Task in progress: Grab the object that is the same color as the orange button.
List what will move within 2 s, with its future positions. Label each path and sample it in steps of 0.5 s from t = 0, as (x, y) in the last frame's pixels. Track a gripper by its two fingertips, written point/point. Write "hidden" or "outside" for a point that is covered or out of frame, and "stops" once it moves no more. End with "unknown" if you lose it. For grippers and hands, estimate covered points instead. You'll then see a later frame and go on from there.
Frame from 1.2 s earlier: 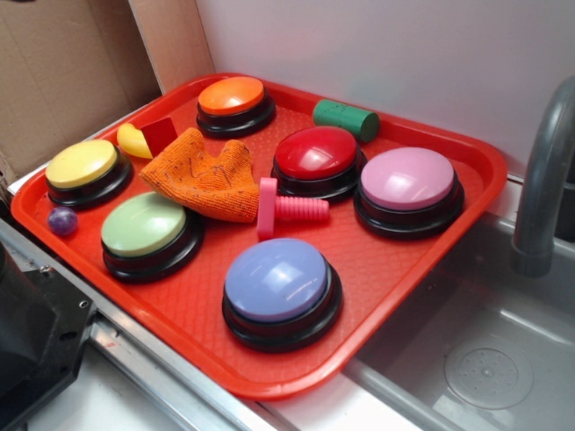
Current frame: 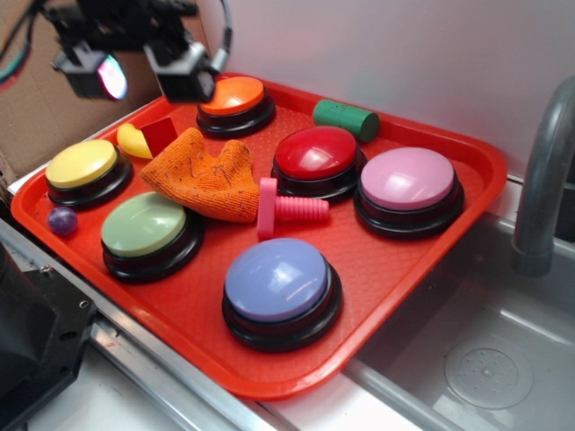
orange knitted cloth: (206, 179) (206, 179) (206, 179) (206, 182) (190, 171)
robot's right gripper: (121, 102)/(192, 103) (152, 145)/(219, 142) (148, 168)/(213, 167) (158, 184)/(206, 182) (168, 160)/(191, 160)

